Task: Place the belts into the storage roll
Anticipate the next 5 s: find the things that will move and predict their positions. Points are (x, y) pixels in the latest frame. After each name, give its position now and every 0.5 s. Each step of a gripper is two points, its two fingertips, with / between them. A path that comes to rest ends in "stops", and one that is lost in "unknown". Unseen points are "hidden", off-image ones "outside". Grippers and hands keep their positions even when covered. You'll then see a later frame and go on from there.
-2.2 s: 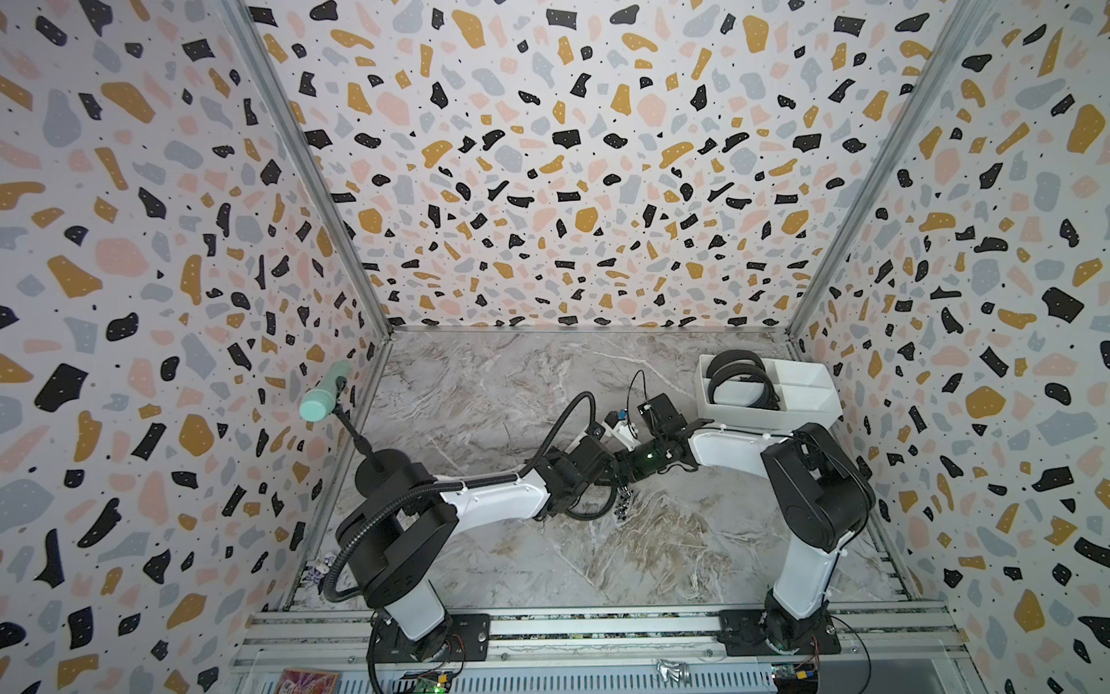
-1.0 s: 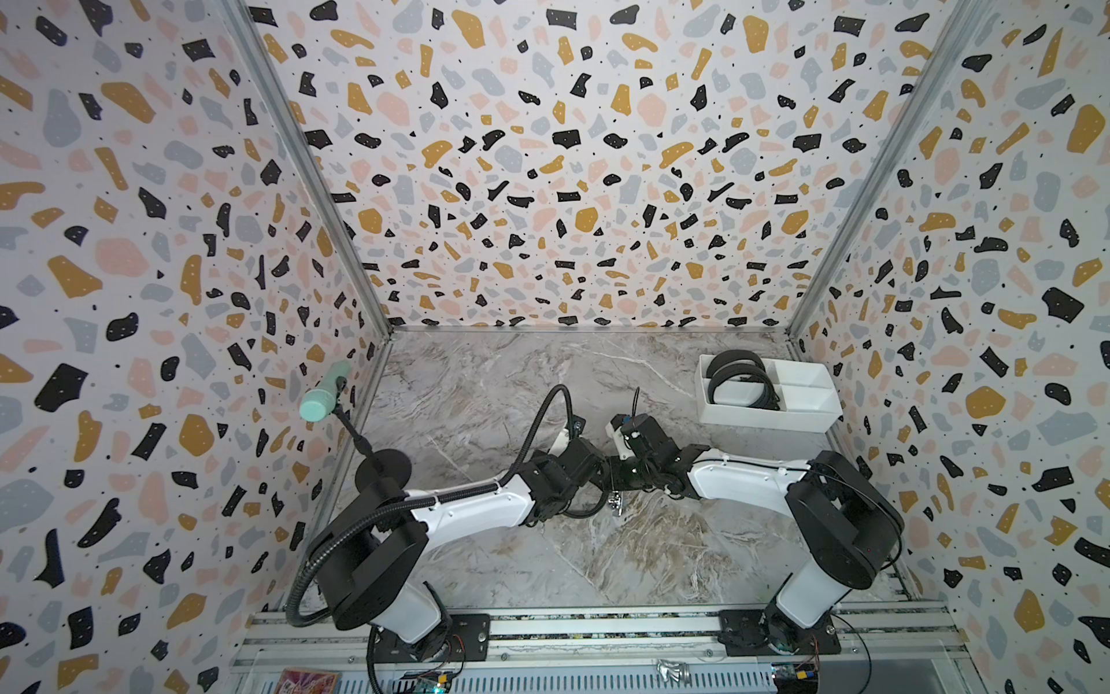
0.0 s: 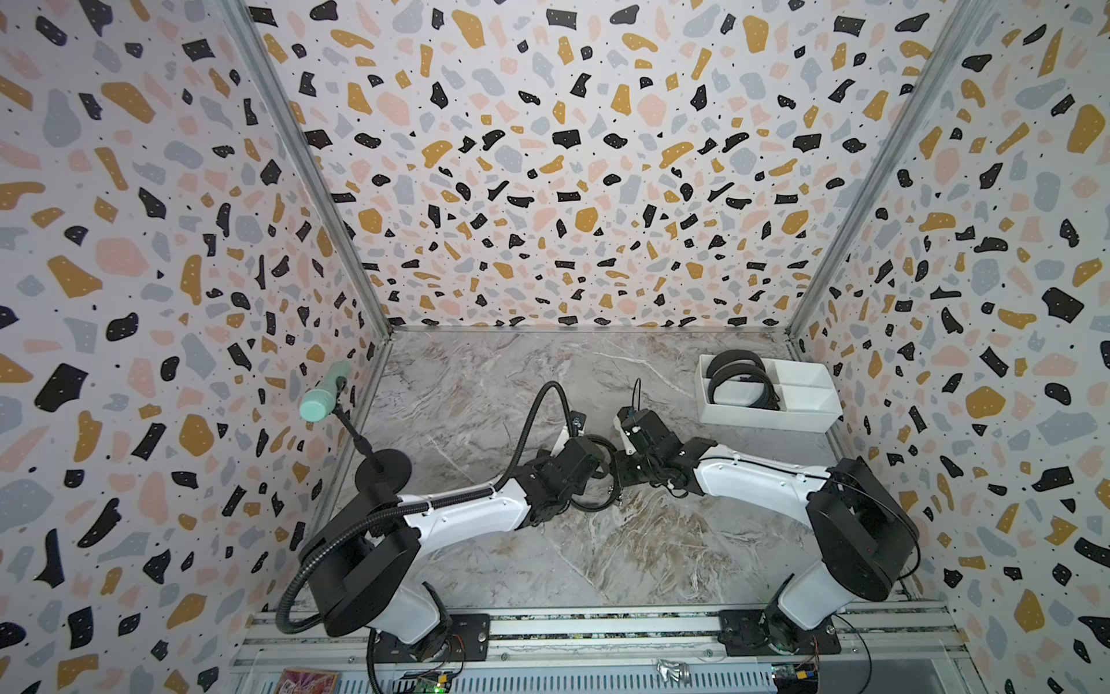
black coiled belt: (591, 474) (657, 437) (756, 394) (789, 385) (822, 376) (794, 384) (784, 390) (805, 384) (811, 385) (806, 389) (803, 392)
right gripper: (616, 475)/(617, 467) (678, 446)/(685, 439) (775, 413)/(784, 408) (805, 404)/(813, 399) (834, 396)/(841, 390) (809, 404)/(816, 399) (801, 411)/(808, 405) (824, 408)/(831, 402) (830, 408)/(837, 403) (823, 412)/(830, 407) (816, 416)/(823, 411)

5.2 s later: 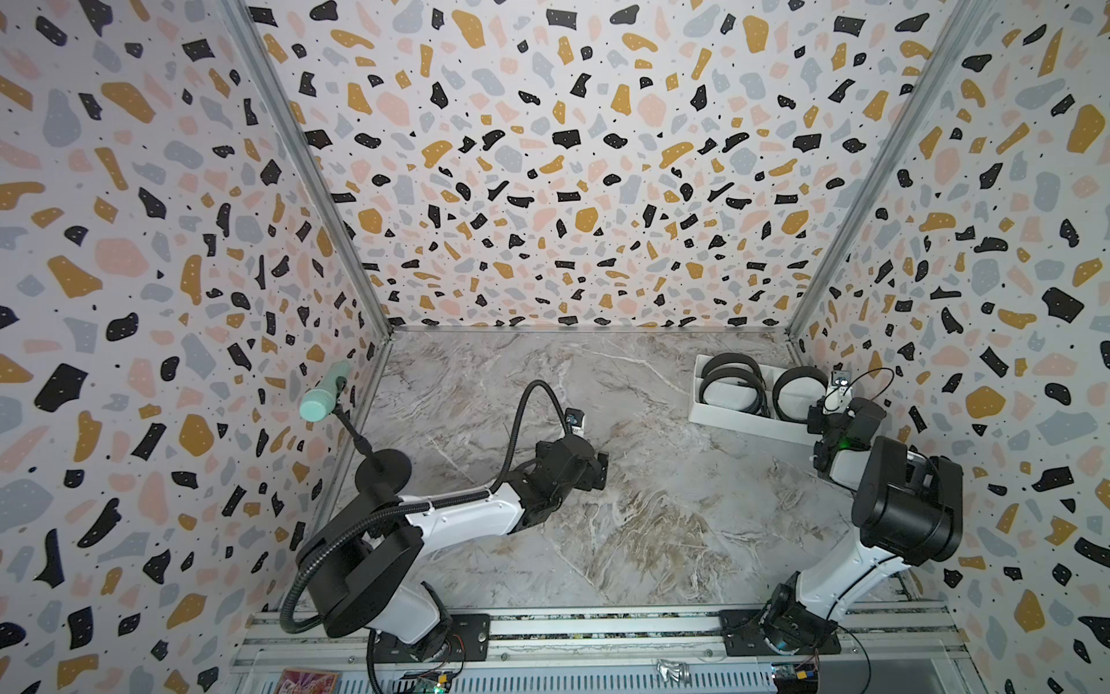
left gripper: (586, 462)/(604, 477) (586, 461)/(604, 476) (586, 460)/(604, 475) (585, 460)/(603, 475) (583, 457)/(602, 472) (556, 438)/(580, 447) (506, 423)/(536, 426) (459, 422)/(494, 423) (435, 424)/(473, 424) (427, 429)/(466, 428) (421, 432)/(461, 430)
right gripper: (813, 418)/(820, 413) (817, 414)/(825, 409) (821, 408)/(830, 404) (818, 411)/(828, 406) (808, 419)/(827, 414) (756, 423)/(784, 418) (714, 429)/(745, 425) (707, 439)/(737, 434) stops

